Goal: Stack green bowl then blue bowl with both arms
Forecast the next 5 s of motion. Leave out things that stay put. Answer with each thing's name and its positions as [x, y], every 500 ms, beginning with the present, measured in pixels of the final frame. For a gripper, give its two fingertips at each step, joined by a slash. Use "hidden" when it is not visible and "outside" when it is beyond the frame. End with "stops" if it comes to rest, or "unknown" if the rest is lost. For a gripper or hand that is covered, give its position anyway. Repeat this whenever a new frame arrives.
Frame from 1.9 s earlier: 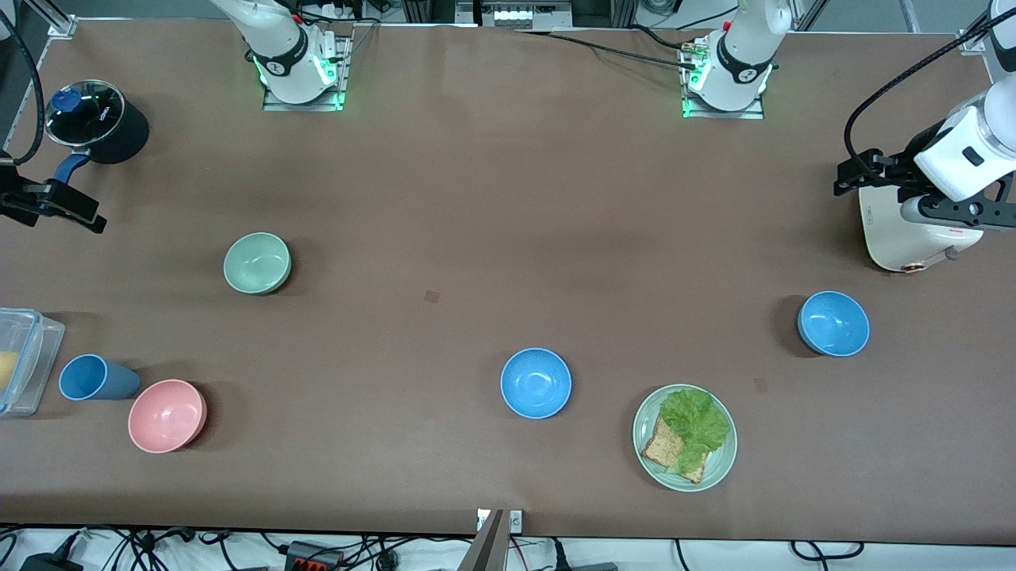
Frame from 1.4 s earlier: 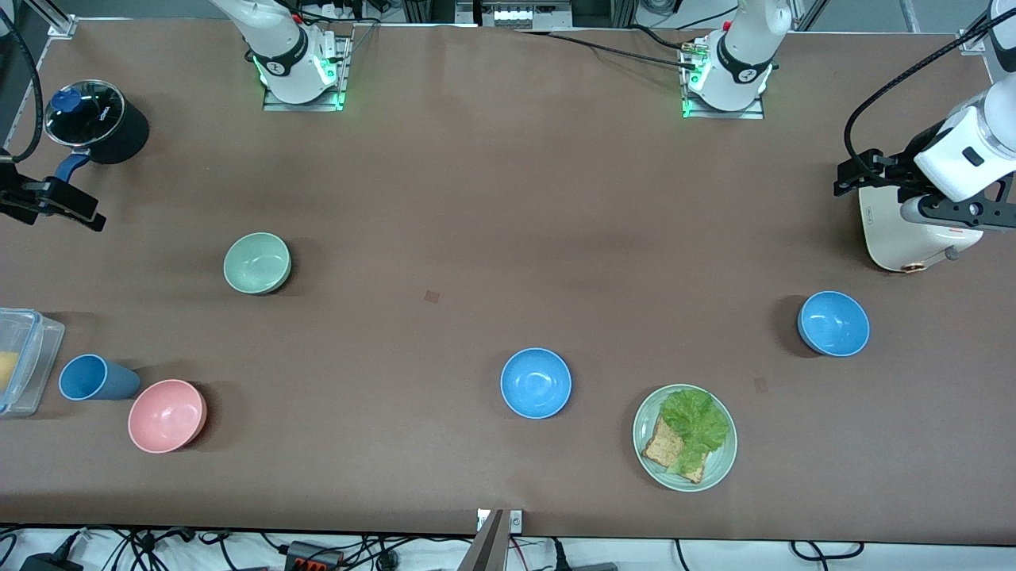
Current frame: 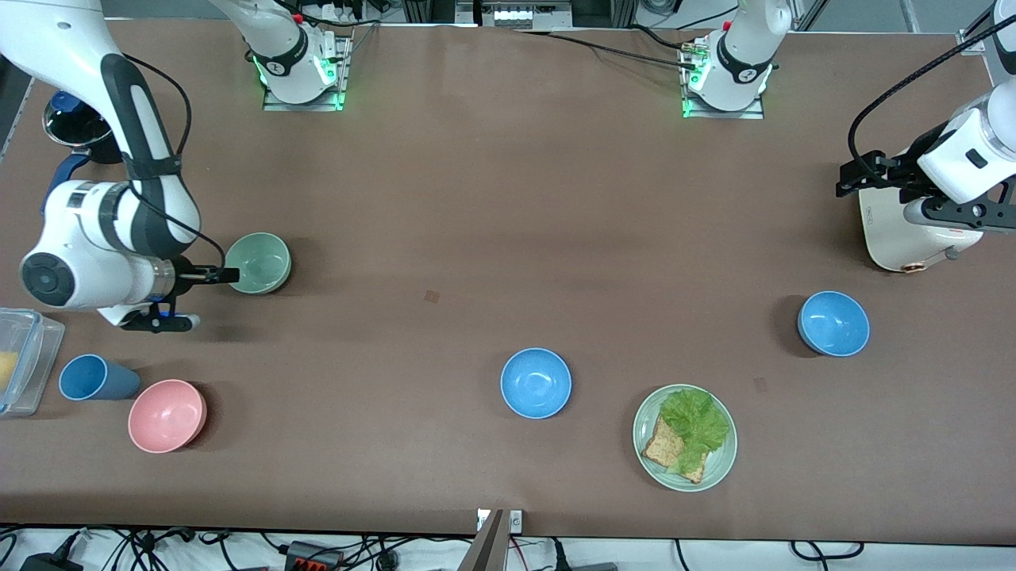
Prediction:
green bowl: [257, 263] [265, 268] [273, 272] [330, 273] [442, 264] [494, 255] [493, 261] stops
robot's left gripper: [839, 192]/[897, 198] [839, 192]/[897, 198] [839, 192]/[897, 198] [839, 192]/[898, 198] [839, 192]/[898, 198] [838, 190]/[896, 197] [828, 198]/[885, 205] [842, 263]/[895, 269] [846, 293]/[894, 300] [839, 299]/[882, 307] [838, 307]/[863, 312]
robot's right gripper: [192, 273]/[235, 274] [212, 268]/[245, 270] [232, 266]/[234, 266] [280, 283]/[282, 283] [416, 262]/[418, 262] [466, 253]/[469, 253] [454, 259]/[470, 259] [399, 258]/[448, 262] [294, 286]/[347, 297] [183, 298]/[237, 311] [39, 280]/[99, 289]

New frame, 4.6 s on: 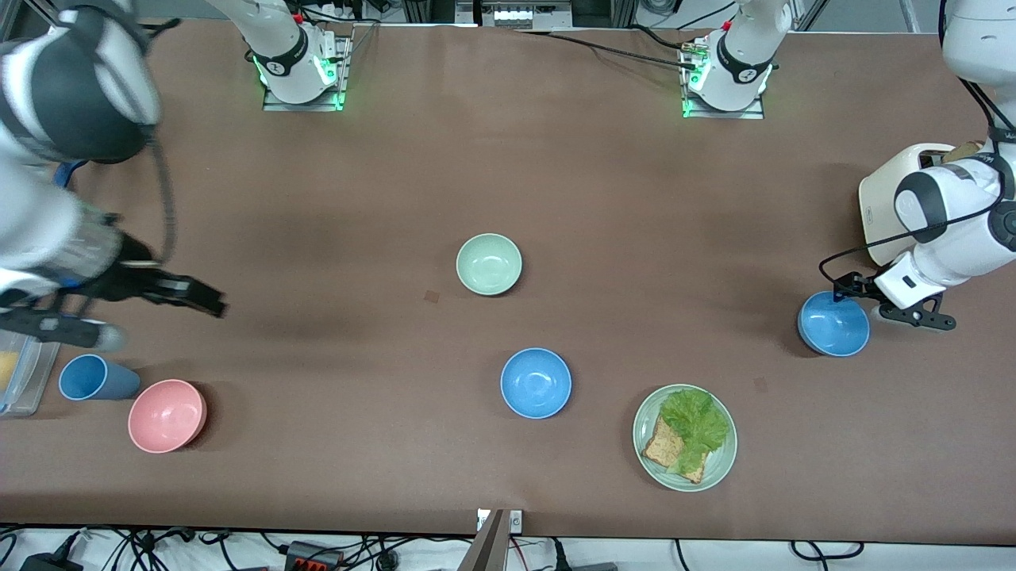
blue bowl: [833, 324] [833, 324] [818, 303] [784, 270] [668, 232] [549, 238] [511, 242] [489, 248] [487, 257] stops
robot's left gripper: [837, 300]/[880, 308] [840, 309]/[860, 313] [846, 312]/[849, 312] [811, 282]/[814, 283] [700, 236]/[703, 237] [578, 236]/[580, 235] [535, 235]/[537, 235] [516, 246]/[518, 246] [517, 256]/[520, 257] [516, 268]/[540, 268] [546, 279]/[588, 273]
robot's right gripper: [161, 299]/[216, 311] [27, 276]/[88, 284] [25, 251]/[88, 256] [37, 244]/[98, 248] [39, 232]/[101, 237] stops

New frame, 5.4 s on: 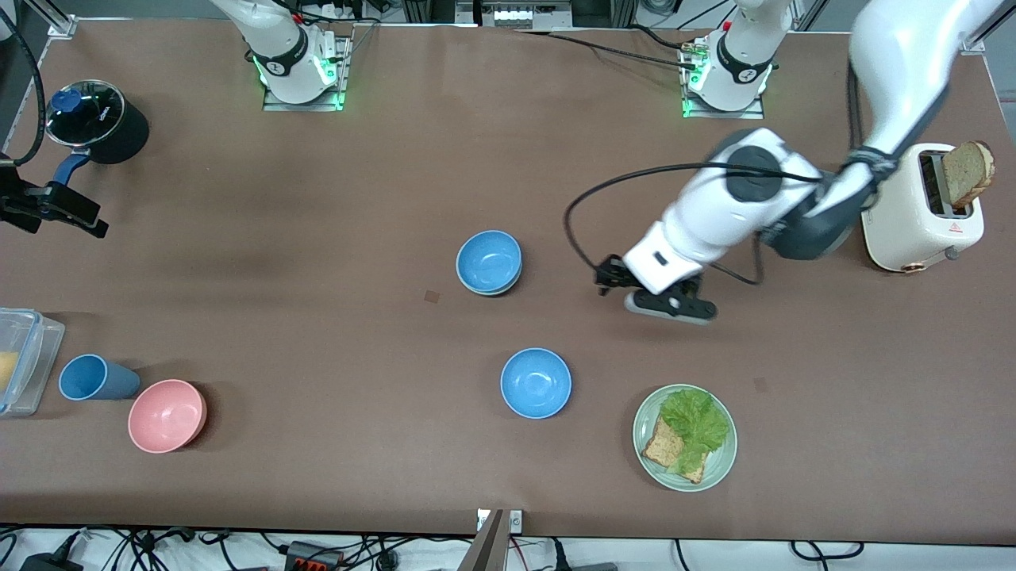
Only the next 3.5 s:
robot's left gripper: [603, 291]/[651, 299] [672, 295]/[715, 323] [721, 276]/[769, 302] [810, 242]/[869, 249] [830, 194]/[892, 196] [819, 184]/[880, 188] stops

